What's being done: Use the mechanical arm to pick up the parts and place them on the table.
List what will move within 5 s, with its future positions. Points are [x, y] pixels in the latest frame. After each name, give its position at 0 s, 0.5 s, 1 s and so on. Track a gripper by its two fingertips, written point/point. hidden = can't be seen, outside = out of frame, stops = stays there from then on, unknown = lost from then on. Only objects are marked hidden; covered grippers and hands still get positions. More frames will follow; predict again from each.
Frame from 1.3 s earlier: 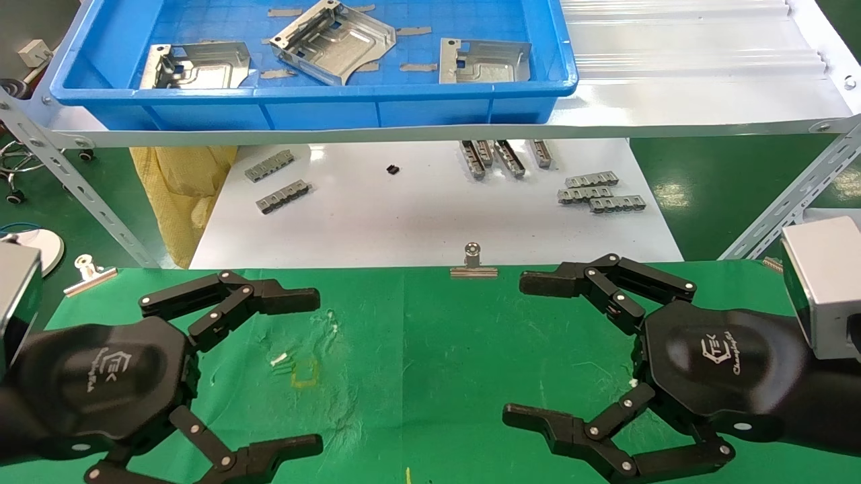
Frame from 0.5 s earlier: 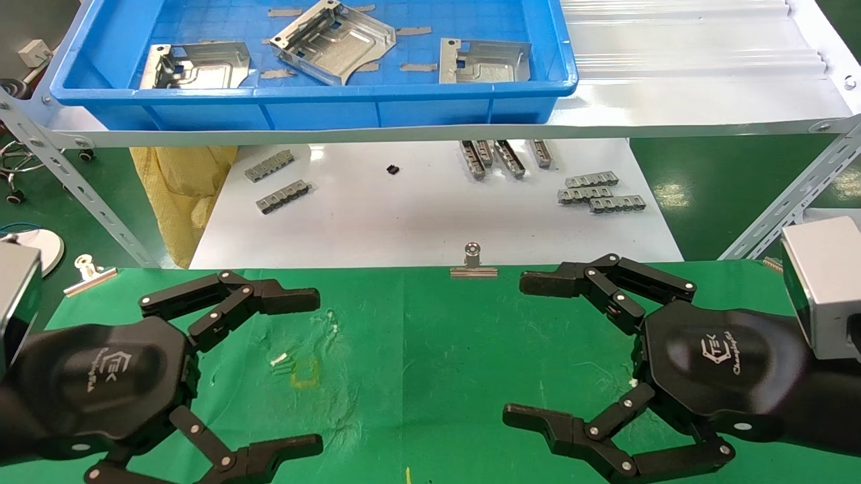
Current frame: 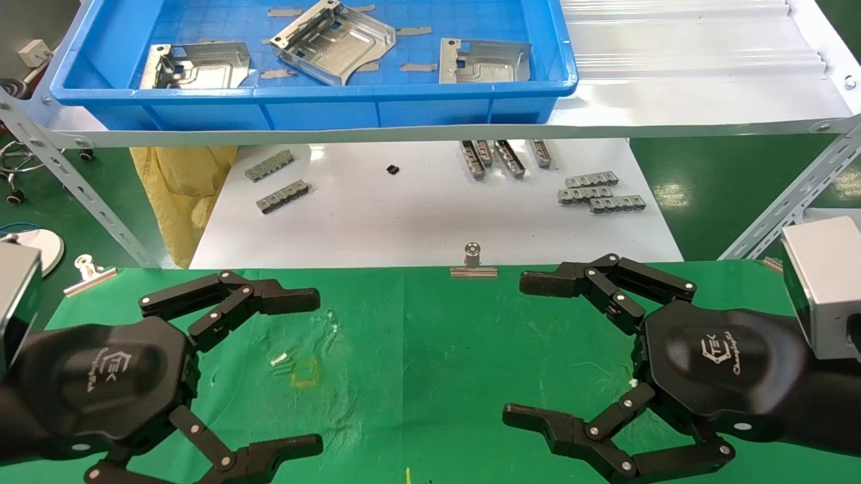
robot's left gripper: [324, 442]/[322, 319] [324, 442]/[322, 319] [324, 442]/[322, 319] [324, 442]/[322, 319] [324, 442]/[322, 319] [329, 368]/[320, 255] [359, 70]/[322, 14] [335, 13]/outside [334, 40]/[291, 10] [328, 37]/[298, 16] [326, 28]/[315, 21]
robot's right gripper: [579, 397]/[578, 286] [579, 397]/[578, 286] [579, 397]/[578, 286] [574, 390]/[574, 290] [560, 365]/[562, 305] [555, 343]/[555, 323] [554, 336]/[554, 330] [554, 336]/[554, 330] [554, 342]/[555, 324] [560, 363]/[561, 307] [573, 388]/[573, 291]

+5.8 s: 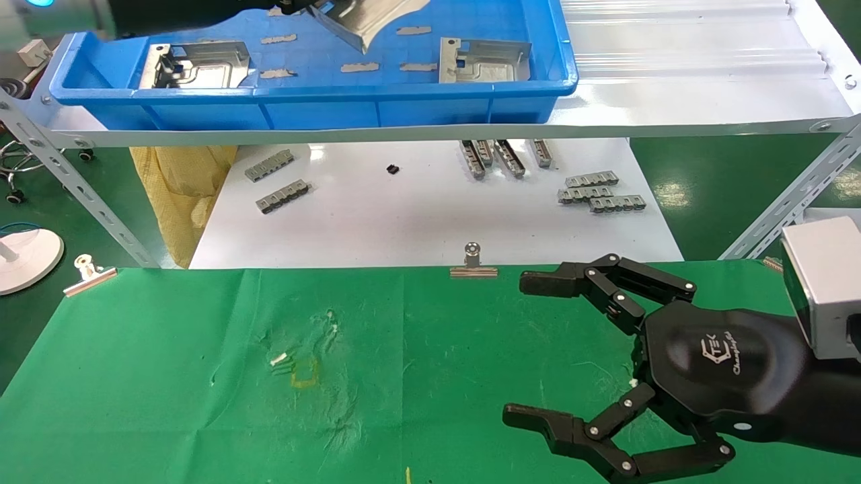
stamped metal bracket plate: [361, 3] [360, 79] [342, 179] [313, 297] [302, 359] stops
robot's left gripper: outside [377, 26]/[374, 14] [325, 223]/[324, 212] [312, 341]/[313, 332] [316, 324]/[316, 312] [315, 324]/[311, 294] [312, 335]/[303, 282] [320, 331]/[307, 268] [325, 333]/[310, 263] [325, 359]/[313, 273] [324, 435]/[321, 315]

